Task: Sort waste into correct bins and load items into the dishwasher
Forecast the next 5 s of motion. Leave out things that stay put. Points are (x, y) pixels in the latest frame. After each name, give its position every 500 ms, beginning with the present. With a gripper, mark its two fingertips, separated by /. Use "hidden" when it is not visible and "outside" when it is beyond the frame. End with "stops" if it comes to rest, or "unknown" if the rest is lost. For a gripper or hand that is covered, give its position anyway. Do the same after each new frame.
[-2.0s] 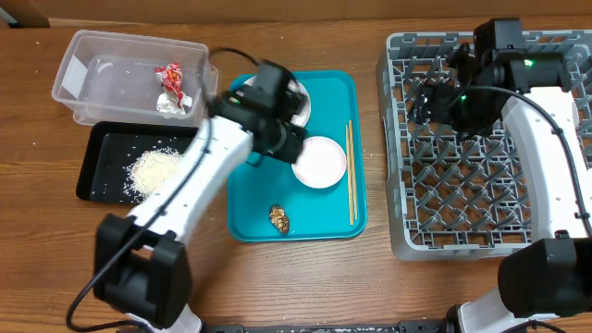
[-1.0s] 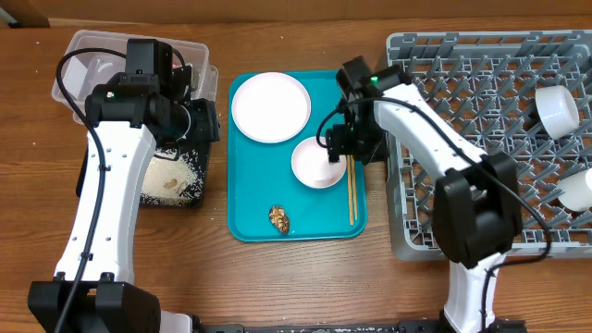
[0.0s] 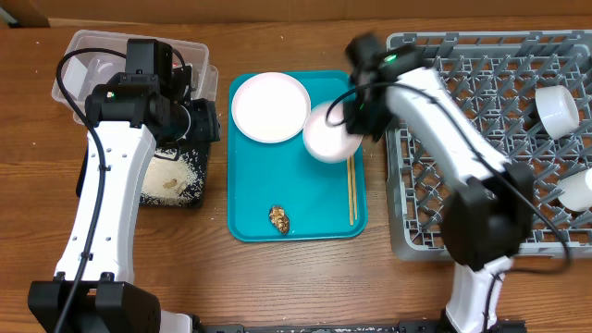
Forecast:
small pink bowl: (332, 132) (465, 24) (571, 37) (547, 59) hidden (501, 84) (501, 84) (501, 84) (501, 84) hidden hidden
pink plate: (270, 107) (270, 107) (270, 107) (270, 107) (270, 107) (270, 107) (270, 107) (270, 107) (289, 99) (359, 67) (434, 49)
robot's right gripper: (362, 132)/(363, 132) (562, 18)/(562, 18) outside (550, 79)/(551, 79) (500, 104)/(528, 109) (425, 57)/(469, 69) (313, 100)/(346, 102) (295, 118)/(315, 119) (307, 124)/(310, 124) (358, 90)/(358, 90) (505, 50)/(505, 50)

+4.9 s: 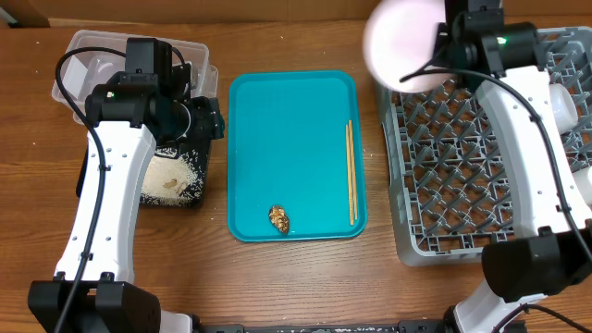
pink plate: (410, 44) (501, 60) (475, 94) (468, 94) stops
robot's right gripper: (467, 48)/(467, 48) (529, 81)/(529, 82) (491, 106)/(493, 106) (464, 91)/(513, 112) (387, 116)/(430, 121) (325, 161)/(359, 159) (321, 175)/(354, 175) (321, 175)/(354, 175) (321, 175)/(354, 176) (317, 177)/(350, 176) (323, 177)/(356, 175)

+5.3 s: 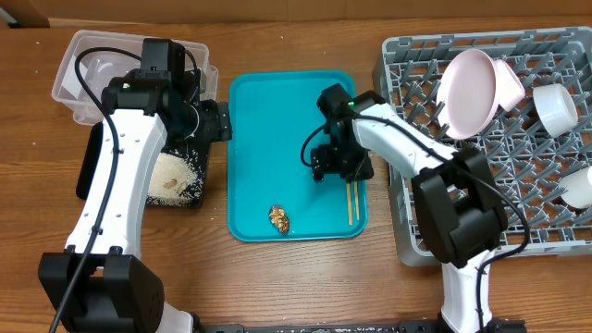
wooden chopstick: (348, 175) (341, 174) (339, 174) (338, 174) (346, 163) (393, 132) (418, 130) (414, 151) (413, 158) stops
robot's right gripper: (319, 182)/(351, 180) (326, 185)/(345, 185) (334, 188)/(343, 189) (340, 191)/(341, 191) (348, 190)/(349, 190) (409, 136)/(409, 136) (418, 156)/(418, 156) (410, 143)/(429, 142) (351, 136)/(369, 132) (341, 168)/(358, 166) (347, 171)/(352, 170)

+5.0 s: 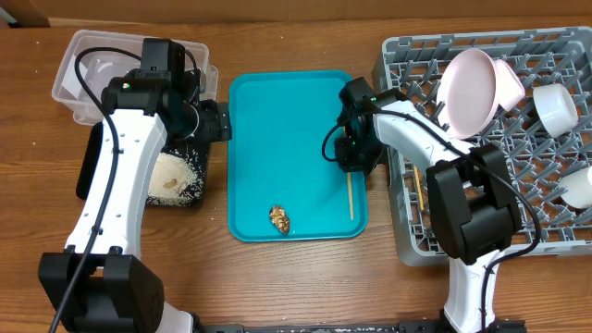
wooden chopstick: (349, 170) (350, 172) (376, 164) (402, 156) (417, 155) (414, 162) stops
brown food scrap: (278, 219) (278, 219) (278, 219) (278, 219) (278, 219) (278, 219) (278, 219) (278, 219) (276, 219) (251, 201) (180, 171)
robot's left gripper: (192, 138)/(231, 130) (192, 138)/(231, 131) (192, 139)/(231, 131) (198, 139)/(236, 131) (236, 152)/(274, 151) (253, 190)/(291, 196) (254, 213)/(294, 219) (257, 216)/(294, 221) (274, 223)/(286, 225) (259, 199)/(269, 201) (175, 173)/(184, 170)
robot's right gripper: (347, 171)/(352, 170) (351, 172)/(352, 172) (359, 151)/(359, 151) (423, 130)/(424, 130) (411, 155)/(426, 153) (412, 147)/(435, 146) (416, 142)/(441, 141) stops

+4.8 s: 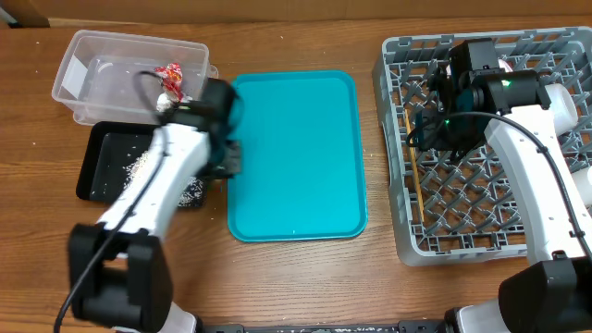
brown food scrap: (216, 176) hidden hidden hidden (145, 187) (145, 187) (145, 187) hidden hidden hidden hidden
robot's left gripper: (215, 174)/(225, 173) (142, 162)/(149, 158) (138, 175)/(147, 169) (141, 184)/(152, 178) (135, 193)/(159, 179) (141, 126)/(176, 114) (173, 201)/(218, 190) (157, 191)/(208, 183) (150, 205)/(206, 204) stops
robot's right gripper: (416, 142)/(441, 141) (416, 142)/(441, 141) (416, 142)/(441, 142) (416, 143)/(441, 142) (416, 142)/(441, 142) (378, 91)/(419, 90) (391, 146)/(436, 148) (417, 134)/(466, 136) (440, 163)/(495, 163) (437, 161)/(491, 161) (437, 158)/(491, 158)

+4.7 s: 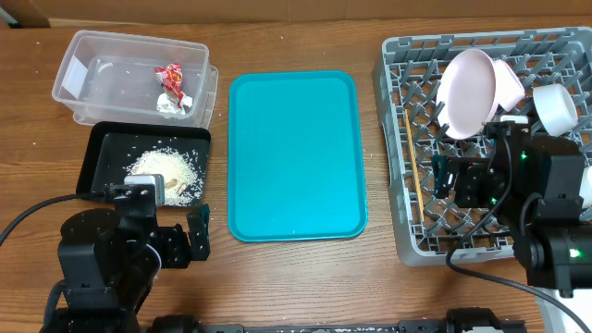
robot's left gripper: (151, 209)/(206, 208) (152, 209)/(207, 208) (152, 209)/(207, 208) (152, 209)/(207, 208) (152, 209)/(207, 209) (152, 209)/(207, 209) (152, 215)/(207, 214) (160, 211)/(211, 210) (156, 192)/(207, 192) (154, 198)/(203, 194) (154, 198)/(203, 194)
robot's right gripper: (434, 160)/(487, 161) (441, 159)/(497, 155) (426, 176)/(479, 167) (430, 182)/(481, 177) (423, 188)/(472, 184) stops

